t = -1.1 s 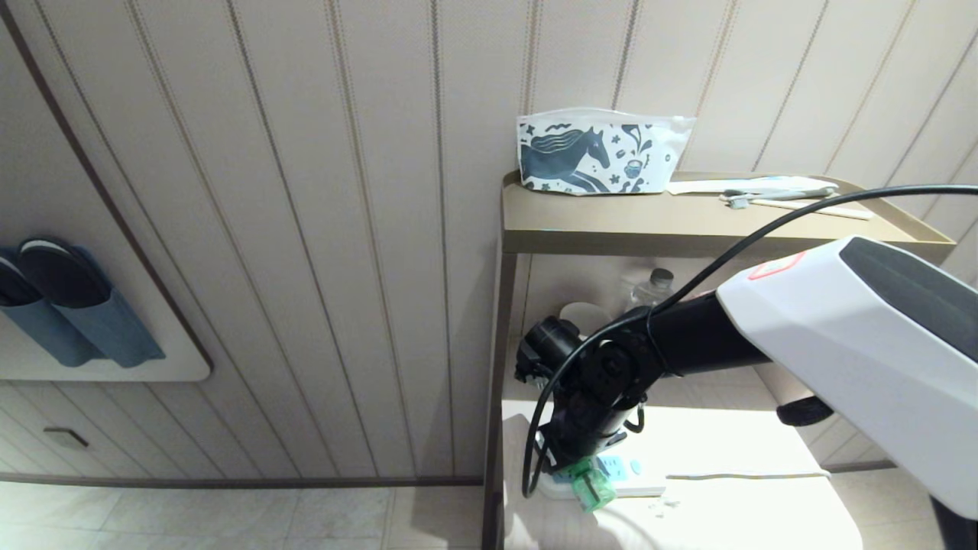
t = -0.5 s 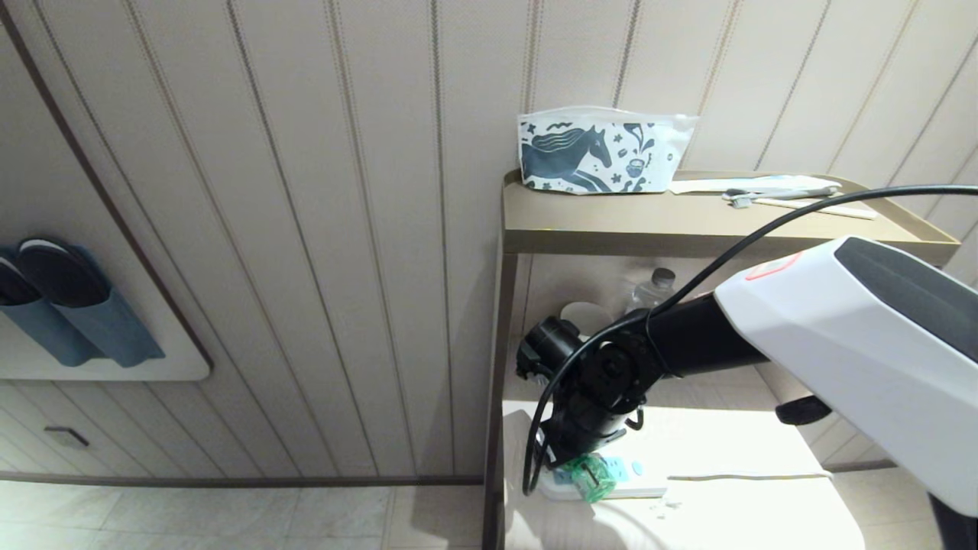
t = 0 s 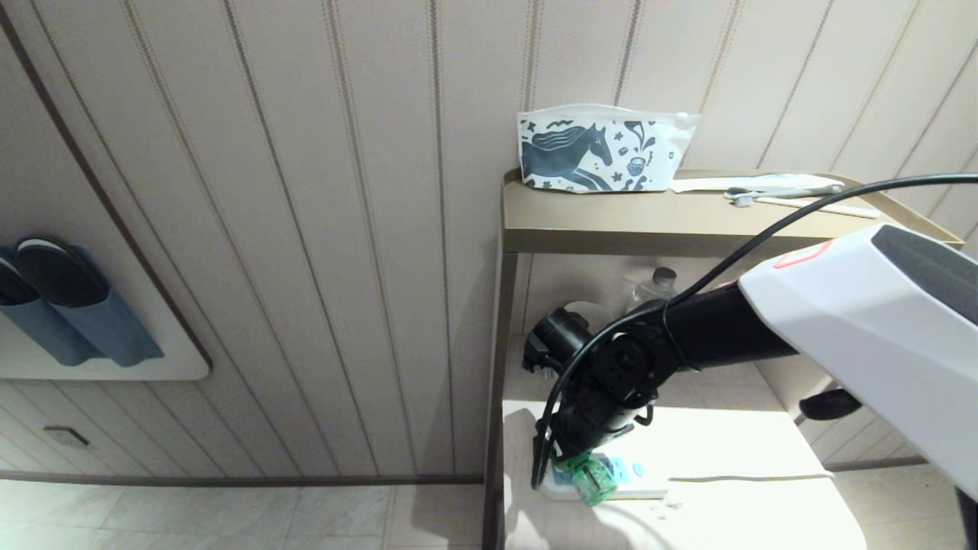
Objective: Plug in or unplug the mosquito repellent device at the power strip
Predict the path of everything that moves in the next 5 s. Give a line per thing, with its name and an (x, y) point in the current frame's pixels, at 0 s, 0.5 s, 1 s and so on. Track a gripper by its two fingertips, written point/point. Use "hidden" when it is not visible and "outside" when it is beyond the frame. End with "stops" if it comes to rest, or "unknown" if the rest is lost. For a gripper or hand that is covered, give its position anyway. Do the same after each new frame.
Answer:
robot's right gripper: (539, 464)/(595, 437) (541, 459)/(603, 427) (580, 497)/(649, 454) (685, 529)/(717, 506) (868, 523)/(871, 522) outside outside outside outside stops

